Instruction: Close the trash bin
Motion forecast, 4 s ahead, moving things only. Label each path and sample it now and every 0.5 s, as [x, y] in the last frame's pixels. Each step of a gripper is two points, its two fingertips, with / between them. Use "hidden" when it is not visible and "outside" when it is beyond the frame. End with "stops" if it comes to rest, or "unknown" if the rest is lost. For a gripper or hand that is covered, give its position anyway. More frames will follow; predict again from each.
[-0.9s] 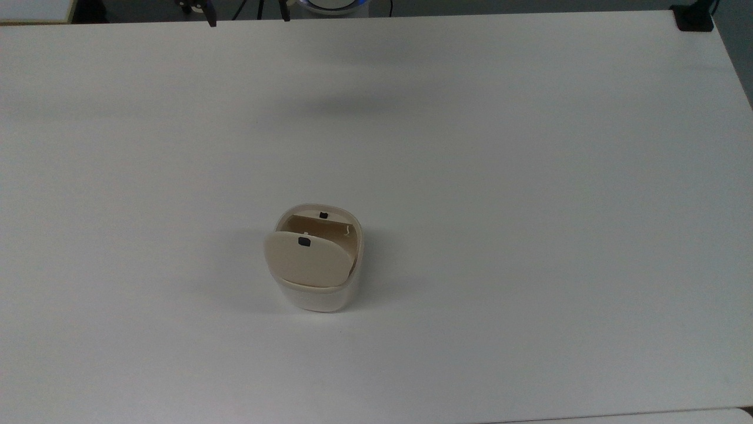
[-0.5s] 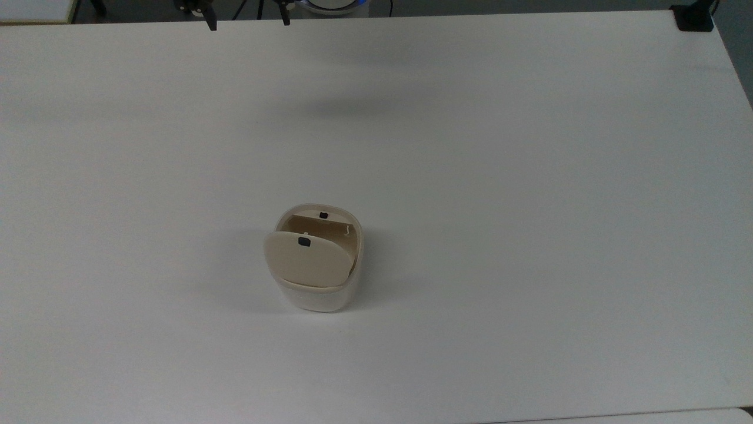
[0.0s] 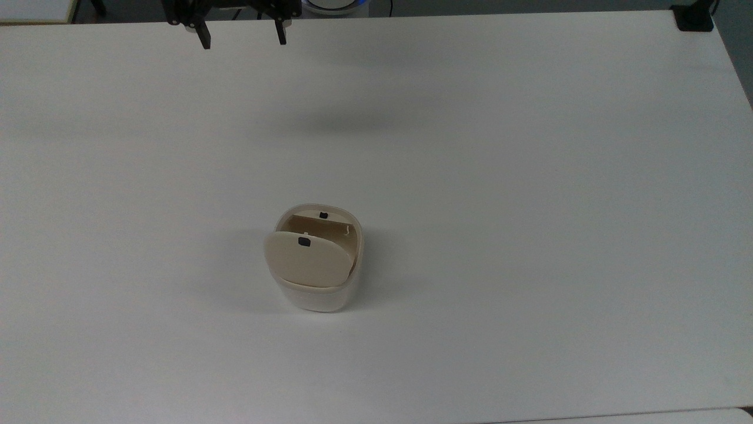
gripper: [212, 48]/[281, 44] [225, 98]/[278, 101] [289, 180]/[308, 182] [283, 224]/[296, 226] [288, 248]/[296, 249] [295, 256]/[300, 256] [319, 242]/[320, 242] [328, 239]/[329, 239] [315, 198]/[324, 199]

